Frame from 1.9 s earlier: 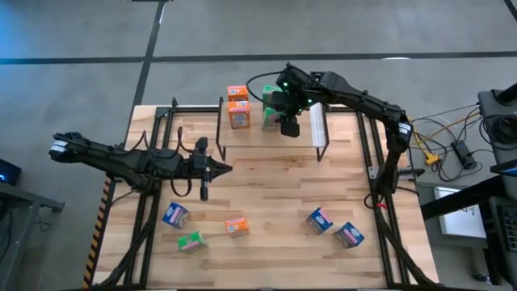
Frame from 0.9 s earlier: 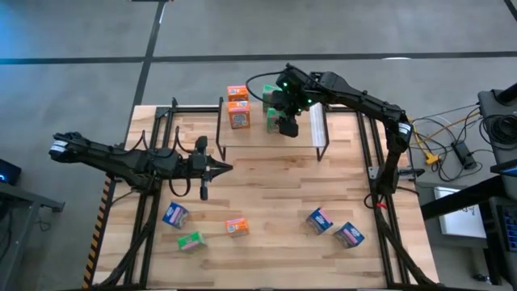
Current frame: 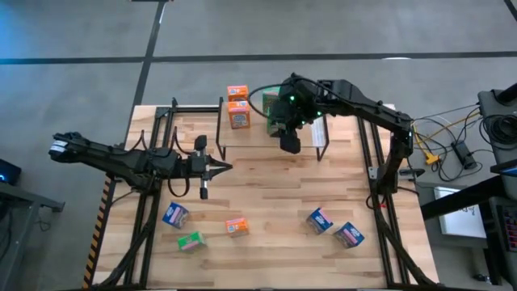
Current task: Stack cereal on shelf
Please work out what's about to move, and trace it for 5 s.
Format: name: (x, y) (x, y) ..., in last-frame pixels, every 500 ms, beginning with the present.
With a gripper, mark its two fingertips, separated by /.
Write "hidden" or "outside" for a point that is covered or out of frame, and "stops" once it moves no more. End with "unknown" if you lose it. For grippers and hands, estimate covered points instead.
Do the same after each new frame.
robot's right gripper: (271, 135)/(271, 126) (270, 145)/(269, 139) (289, 137)/(289, 137) (283, 130)/(283, 130) (277, 126)/(277, 126) (285, 135)/(285, 135) (289, 122)/(289, 122) (283, 126)/(283, 126) (272, 141)/(272, 141) (273, 125)/(273, 125) (270, 130)/(270, 130)

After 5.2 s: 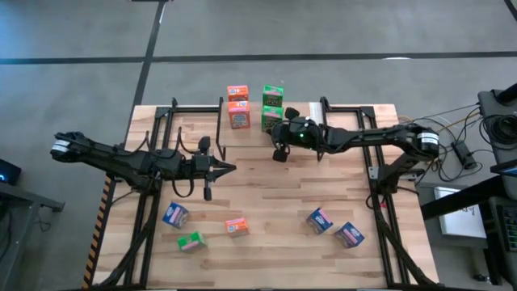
robot's right gripper: (266, 130)/(266, 130) (267, 128)/(267, 128) (268, 125)/(268, 125) (267, 140)/(267, 140) (277, 139)/(277, 139) (278, 138)/(278, 138) (289, 115)/(289, 115) (289, 109)/(289, 109) (281, 108)/(285, 100) (272, 113)/(279, 99) (272, 115)/(278, 102)

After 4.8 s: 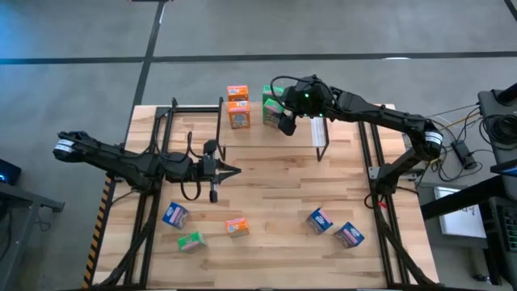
robot's right gripper: (273, 113)/(280, 99) (273, 114)/(278, 103) (273, 117)/(275, 107) (273, 116)/(274, 105) (276, 112)/(278, 99) (281, 132)/(281, 124) (279, 121)/(279, 121) (280, 116)/(280, 116) (269, 119)/(269, 119) (266, 119)/(266, 119) (267, 132)/(267, 132)

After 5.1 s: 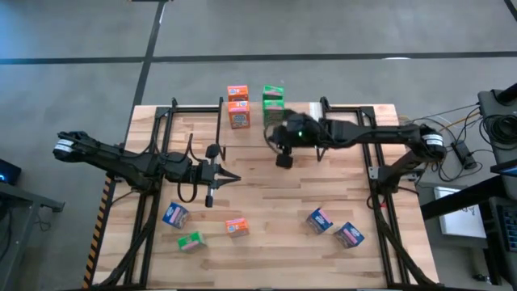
blue cereal box: (319, 221) (319, 221) (319, 221) (319, 221) (319, 221) (316, 218) (314, 216) (307, 194) (298, 158) (304, 139) (307, 131)
robot's right gripper: (267, 140)/(267, 140) (279, 175)/(279, 175) (283, 204)/(286, 200) (318, 219)/(326, 213) (313, 225)/(325, 215) (314, 223)/(322, 215) (315, 221)/(320, 216) (304, 188)/(308, 181) (303, 156)/(306, 149) (314, 133)/(317, 126) (316, 130)/(316, 122)

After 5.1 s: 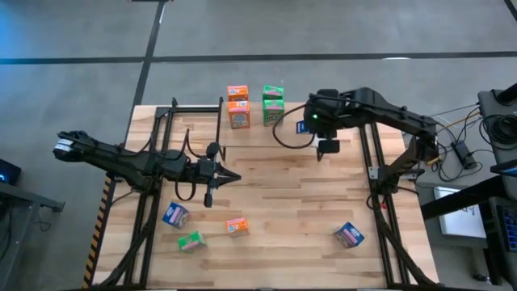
blue cereal box: (308, 130) (303, 125) (299, 117) (299, 113) (303, 111) stops
robot's left gripper: (241, 177)/(241, 177) (241, 177)/(241, 177) (241, 177)/(241, 177) (241, 177)/(241, 177) (241, 176)/(241, 176) (240, 176)/(240, 176) (240, 176)/(240, 176) (240, 177)/(240, 177) (239, 179)/(239, 179) (226, 178)/(226, 178) (213, 170)/(213, 170)
robot's right gripper: (316, 129)/(316, 121) (309, 125)/(309, 117) (302, 120)/(302, 111) (303, 119)/(304, 111) (303, 116)/(304, 105) (302, 108)/(305, 96) (304, 110)/(306, 101) (301, 108)/(304, 99) (299, 114)/(302, 105) (300, 117)/(302, 109) (302, 111)/(305, 103)

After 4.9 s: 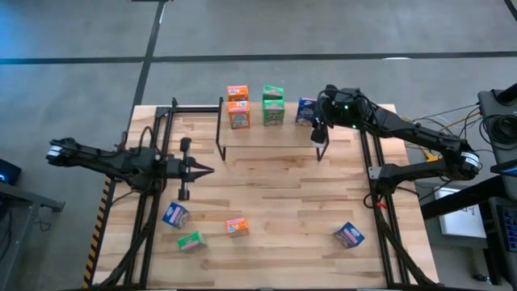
robot's right gripper: (301, 115)/(304, 106) (305, 103)/(309, 94) (305, 103)/(309, 94) (309, 106)/(314, 98) (316, 102)/(320, 95) (317, 105)/(321, 92) (312, 101)/(318, 89) (306, 105)/(312, 94) (305, 104)/(311, 94) (304, 106)/(309, 97) (303, 106)/(307, 97)

